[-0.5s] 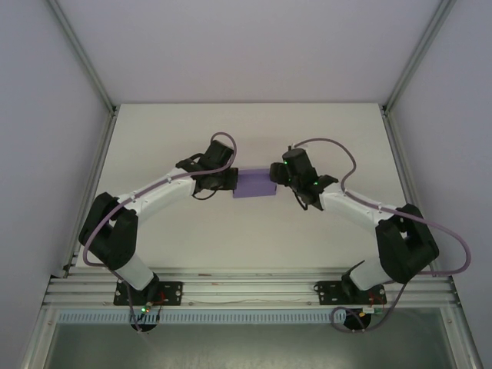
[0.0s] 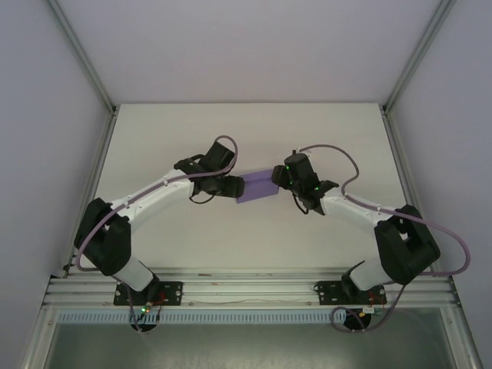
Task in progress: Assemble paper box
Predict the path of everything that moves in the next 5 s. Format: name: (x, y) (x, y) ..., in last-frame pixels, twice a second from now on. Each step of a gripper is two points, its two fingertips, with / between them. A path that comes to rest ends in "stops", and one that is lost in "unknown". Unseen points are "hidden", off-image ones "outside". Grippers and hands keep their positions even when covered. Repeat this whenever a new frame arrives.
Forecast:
robot's left gripper: (224, 185)/(240, 188) (220, 171)/(236, 171) (231, 182)/(238, 181) (235, 183)/(237, 183) (235, 181)/(236, 181) (224, 172)/(241, 175) (187, 145)/(215, 143) (169, 163)/(197, 158) (167, 170)/(195, 164) (163, 175)/(191, 169) (163, 173)/(191, 167)
robot's right gripper: (272, 174)/(286, 174) (273, 175)/(284, 175) (273, 175)/(283, 176) (274, 175)/(277, 175) (275, 175)/(276, 175) (268, 176)/(281, 176) (252, 172)/(267, 150) (248, 195)/(242, 170) (248, 189)/(245, 177) (256, 181)/(254, 164) (257, 204)/(254, 175)

